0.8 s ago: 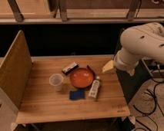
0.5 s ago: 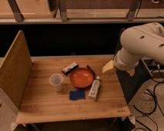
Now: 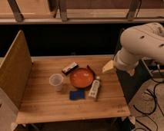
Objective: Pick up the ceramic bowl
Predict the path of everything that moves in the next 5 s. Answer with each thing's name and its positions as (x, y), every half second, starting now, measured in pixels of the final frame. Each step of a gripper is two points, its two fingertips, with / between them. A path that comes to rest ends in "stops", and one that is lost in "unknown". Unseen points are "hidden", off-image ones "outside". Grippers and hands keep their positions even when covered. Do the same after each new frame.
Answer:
robot gripper: (103, 72)/(132, 75) (103, 72)/(132, 75) (103, 72)/(132, 75) (101, 69)/(128, 70) (94, 68)/(118, 66) (87, 69)/(104, 66) (79, 69)/(89, 66) (78, 71)/(88, 67) (78, 73)/(89, 69) stops

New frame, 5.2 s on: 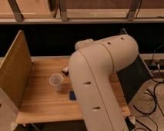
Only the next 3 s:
orange ceramic bowl: hidden hidden hidden (82, 78) (82, 78) hidden (73, 81)
blue sponge: (77, 95) (77, 95) (77, 95) (77, 95) (77, 95) (75, 100) (72, 106)
robot gripper: (78, 74)/(88, 69) (79, 74)/(89, 69) (81, 74)/(91, 69) (81, 76)/(91, 70) (78, 78)/(88, 72) (77, 79)/(85, 74) (77, 79)/(84, 74)

